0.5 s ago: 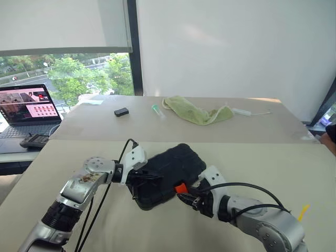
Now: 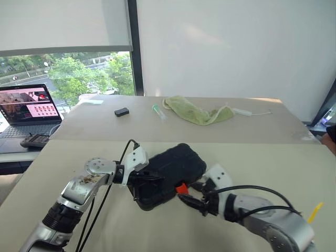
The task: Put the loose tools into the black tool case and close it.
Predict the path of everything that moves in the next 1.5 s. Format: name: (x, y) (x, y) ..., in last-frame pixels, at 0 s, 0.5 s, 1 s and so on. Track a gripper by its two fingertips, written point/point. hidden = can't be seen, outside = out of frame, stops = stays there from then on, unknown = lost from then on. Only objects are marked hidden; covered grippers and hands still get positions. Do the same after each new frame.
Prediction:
left gripper: (164, 178)/(161, 176) (165, 178)/(162, 176) (166, 179)/(163, 177) (145, 182)/(133, 169)
right gripper: (177, 194)/(189, 185) (185, 195)/(187, 193) (184, 192)/(185, 189) (226, 203)/(240, 185)

